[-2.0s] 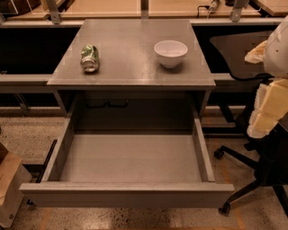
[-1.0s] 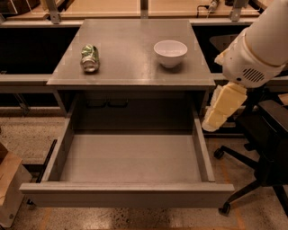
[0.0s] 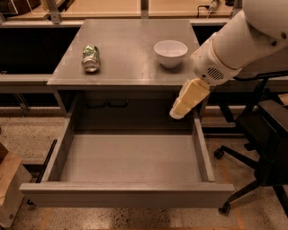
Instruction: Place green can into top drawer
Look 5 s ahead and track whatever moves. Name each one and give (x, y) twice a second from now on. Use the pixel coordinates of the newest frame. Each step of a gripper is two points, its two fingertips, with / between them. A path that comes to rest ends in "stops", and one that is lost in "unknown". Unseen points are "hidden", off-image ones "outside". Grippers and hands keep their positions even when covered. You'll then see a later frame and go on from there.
green can: (91, 58) (91, 58) (91, 58) (90, 58) (90, 58) (90, 58) (90, 58) (90, 58) (87, 57) (83, 55) (77, 53)
robot gripper: (174, 115)/(191, 57) (150, 106)/(168, 53) (129, 95)/(147, 47) (108, 85)/(127, 43) (106, 86)/(125, 44) (95, 82)/(116, 45) (84, 78)/(107, 46) (76, 76)/(99, 48) (71, 73)/(93, 48) (69, 69)/(87, 48) (71, 63)/(81, 49)

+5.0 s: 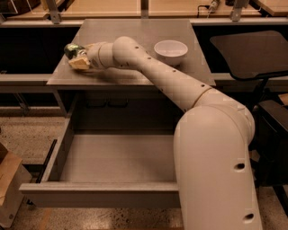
green can: (77, 53) (79, 52) (85, 58) (92, 68) (99, 78) (110, 91) (120, 103) (118, 104) (121, 120) (128, 138) (135, 152)
robot gripper: (71, 63)/(81, 49) (76, 63)/(86, 48) (84, 69)/(92, 53) (93, 80)/(100, 62) (103, 90)/(107, 70) (115, 103)/(119, 81) (127, 116)/(131, 92) (124, 117)/(128, 93) (128, 131)/(130, 108) (134, 148)/(136, 127) (140, 162)/(144, 142)

